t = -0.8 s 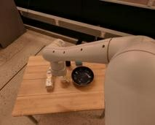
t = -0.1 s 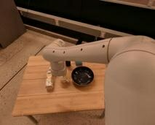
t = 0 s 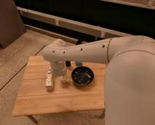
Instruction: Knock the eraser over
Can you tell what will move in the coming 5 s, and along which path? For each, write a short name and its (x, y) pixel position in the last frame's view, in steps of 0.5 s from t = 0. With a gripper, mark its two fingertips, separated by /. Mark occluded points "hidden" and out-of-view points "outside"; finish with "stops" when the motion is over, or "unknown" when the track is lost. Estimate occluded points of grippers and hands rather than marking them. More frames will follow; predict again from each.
robot's right gripper: (54, 82)/(69, 81) (54, 82)/(69, 81) (54, 82)/(69, 81) (54, 81)/(69, 79) (58, 71)/(72, 70) (58, 71)/(72, 69) (66, 62)/(79, 61) (69, 62)/(82, 60) (70, 61)/(82, 59) (69, 62)/(80, 61) (68, 56)/(79, 54)

